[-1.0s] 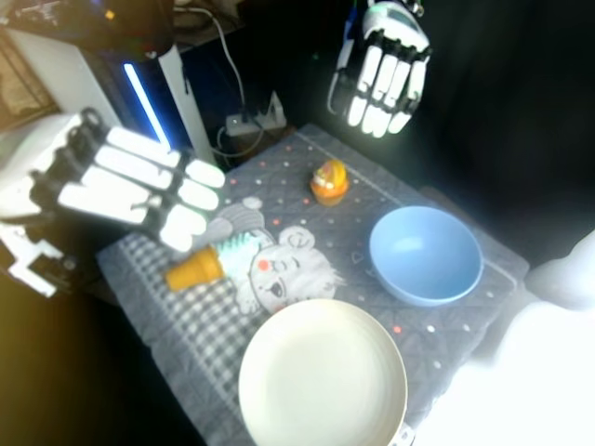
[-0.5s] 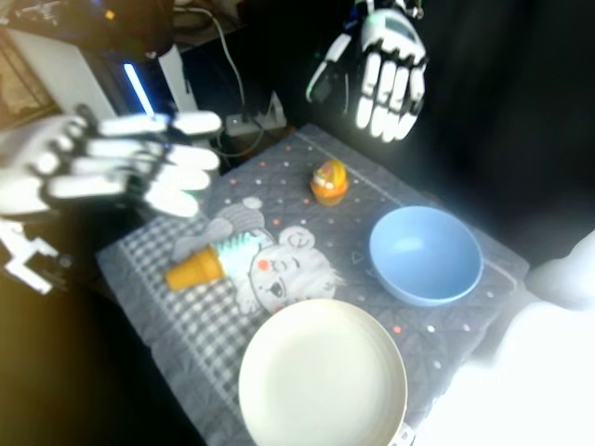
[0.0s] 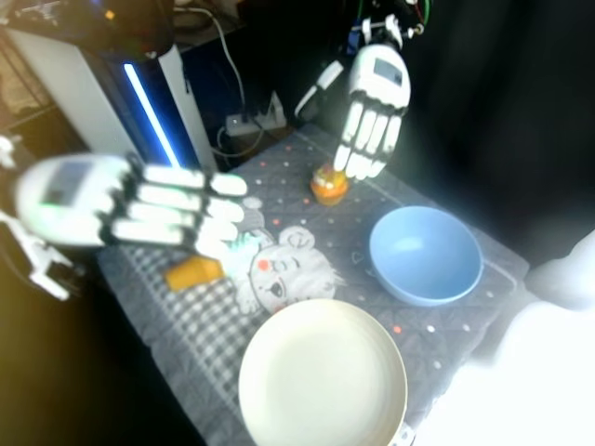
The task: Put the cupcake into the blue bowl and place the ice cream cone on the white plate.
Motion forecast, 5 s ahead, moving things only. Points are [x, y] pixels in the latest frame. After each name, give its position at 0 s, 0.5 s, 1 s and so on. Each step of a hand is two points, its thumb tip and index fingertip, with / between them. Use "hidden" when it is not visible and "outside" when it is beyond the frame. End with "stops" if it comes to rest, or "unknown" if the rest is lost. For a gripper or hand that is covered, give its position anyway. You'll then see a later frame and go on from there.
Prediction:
orange cupcake: [329, 182] [329, 182] [329, 182] [329, 182] [329, 182] [331, 176] [336, 167] [347, 154] [369, 147] [433, 165] [433, 195]
mint ice cream cone: [214, 261] [214, 261] [214, 261] [214, 261] [214, 261] [214, 261] [214, 257] [216, 248] [226, 250] [276, 296] [286, 324]
left robot hand: [193, 189]/[246, 187] [197, 213]/[258, 226] [197, 217]/[259, 238] [198, 221]/[259, 249] [198, 226]/[259, 261] [213, 240]/[246, 265] [220, 245]/[236, 262] [218, 236]/[232, 250] [227, 237]/[241, 249] [283, 279]/[301, 296] [295, 306]/[322, 332]
right robot hand: [297, 116]/[337, 170] [292, 129]/[324, 190] [291, 134]/[322, 195] [290, 139]/[320, 199] [289, 144]/[319, 204] [304, 153]/[321, 190] [316, 153]/[325, 174] [323, 140]/[333, 157] [340, 134]/[353, 147] [401, 159]/[428, 166] [400, 190]/[430, 201]

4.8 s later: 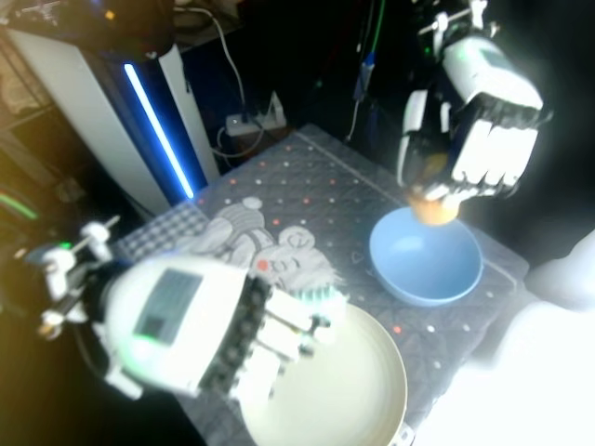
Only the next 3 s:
orange cupcake: [434, 190] [430, 202] [430, 231] [421, 261] [404, 262] [407, 255] [412, 249]
mint ice cream cone: [285, 321] [288, 328] [287, 335] [285, 340] [284, 340] hidden [275, 395]
left robot hand: [294, 304]/[321, 327] [297, 309]/[325, 339] [298, 311]/[330, 347] [297, 311]/[334, 348] [297, 309]/[339, 347] [296, 306]/[351, 343] [296, 305]/[359, 339]
right robot hand: [402, 185]/[430, 196] [398, 197]/[430, 209] [402, 204]/[433, 229] [406, 206]/[437, 245] [401, 206]/[435, 246] [398, 205]/[433, 244] [396, 203]/[430, 242]

